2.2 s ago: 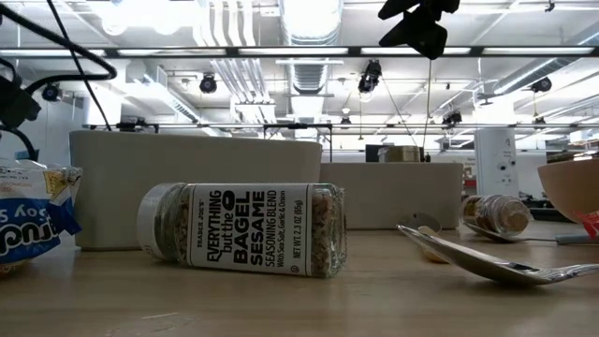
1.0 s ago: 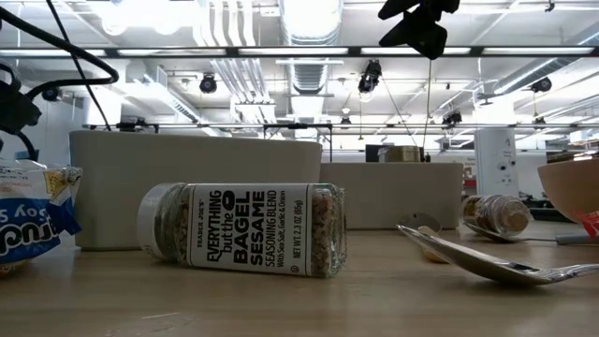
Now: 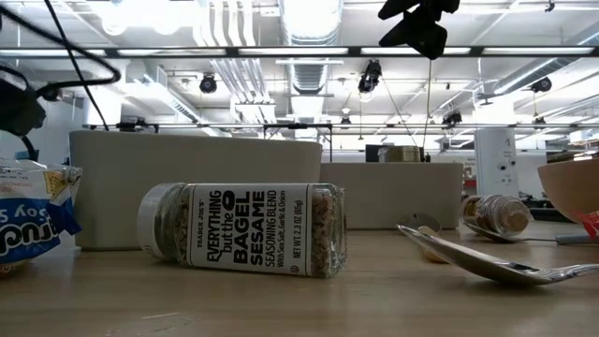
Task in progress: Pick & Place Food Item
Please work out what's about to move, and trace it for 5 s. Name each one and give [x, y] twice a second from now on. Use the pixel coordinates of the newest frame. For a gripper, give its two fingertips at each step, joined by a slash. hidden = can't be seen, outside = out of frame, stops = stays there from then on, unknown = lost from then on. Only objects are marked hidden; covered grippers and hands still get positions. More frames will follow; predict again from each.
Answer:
robot's left gripper: outside outside [63, 19]/outside outside outside outside outside outside outside outside outside
robot's right gripper: [379, 19]/[380, 44] [379, 19]/[380, 44] [379, 19]/[380, 44] outside/[366, 28] outside/[356, 15] outside outside outside outside outside outside

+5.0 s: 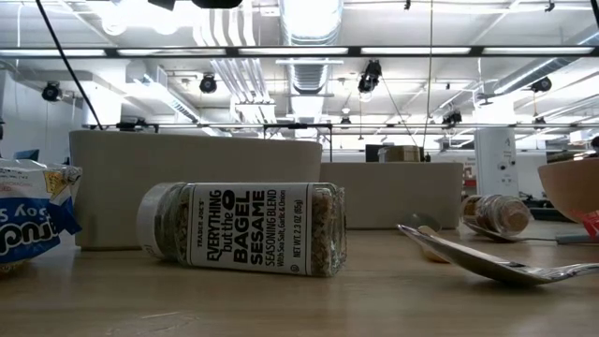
red food can: hidden hidden hidden hidden hidden [384, 113] [411, 155] [412, 159] [429, 164] [431, 169] [431, 175]
robot's right gripper: outside outside outside outside outside [370, 91]/[369, 96] [407, 150]/[403, 147] [412, 160]/[407, 155] [426, 158]/[421, 153] [426, 162]/[420, 157] [432, 179]/[424, 173]

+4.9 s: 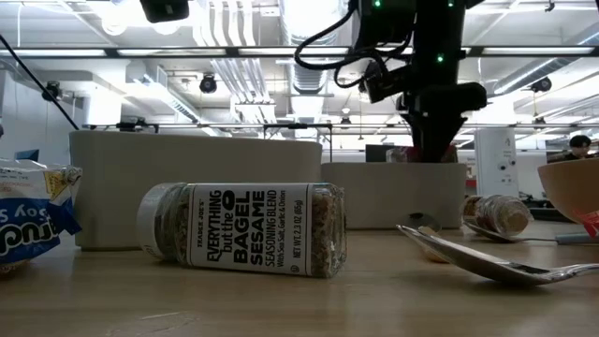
robot's right gripper: [429, 174]/[422, 168] [434, 187]/[426, 180] [436, 187]/[423, 177] [432, 172]/[423, 172] [420, 158]/[415, 161] [399, 106]/[408, 121] [442, 71]/[469, 93] [496, 91]/[520, 111] [541, 160]/[555, 164] [556, 229]/[571, 221] [567, 261]/[571, 254]

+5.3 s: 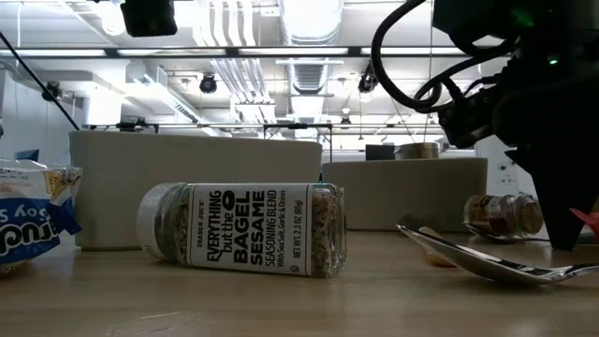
fork with blue-grey handle: [538, 237] [538, 237] [534, 237] [527, 238] [519, 240] [528, 242] [530, 242] [530, 242] [530, 242] [528, 242] [514, 219]
robot's right gripper: [562, 259]/[563, 252] [553, 264]/[557, 257] [545, 258]/[548, 255] [551, 262]/[551, 261] [506, 224]/[506, 224] [497, 202]/[497, 202] [510, 204]/[491, 209] [574, 251]/[536, 243] outside/[571, 254] outside/[597, 265] outside

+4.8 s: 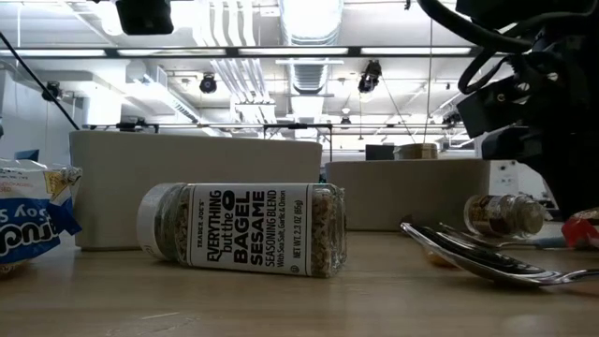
fork with blue-grey handle: [526, 241] [496, 187] [367, 66] [252, 87] hidden hidden hidden hidden hidden hidden hidden
white plastic bin: [195, 191] [195, 191] [195, 191] [195, 191] [195, 191] [202, 190] [209, 190] [216, 191] stops
robot's right gripper: outside [577, 198]/[571, 198] [384, 82]/[383, 84] [272, 103]/[273, 104] [229, 152]/[230, 153] [235, 211]/[236, 211] [238, 216]/[239, 215] [245, 227]/[248, 223] [239, 211]/[246, 208] [240, 111]/[250, 122] [328, 51]/[334, 69]

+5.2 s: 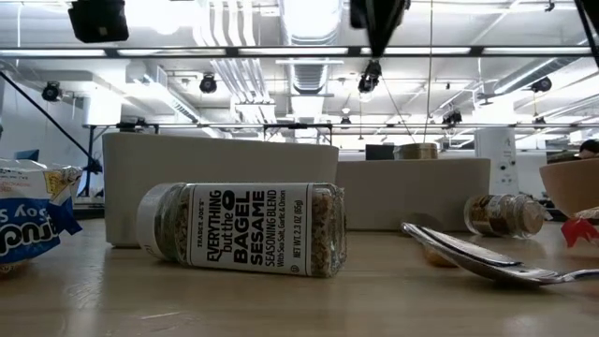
red and clear pasta bag: [588, 228] [588, 228] [588, 228] [588, 228] [588, 228] [588, 227] [577, 221] [588, 185] [587, 136] [583, 161] [575, 208]
robot's left gripper: [120, 3]/outside [120, 6]/outside [120, 5]/outside [125, 1]/outside outside [127, 0]/outside outside [134, 9]/outside stops
robot's right gripper: [386, 27]/[382, 54] outside/[590, 1] outside outside outside outside outside outside outside outside outside

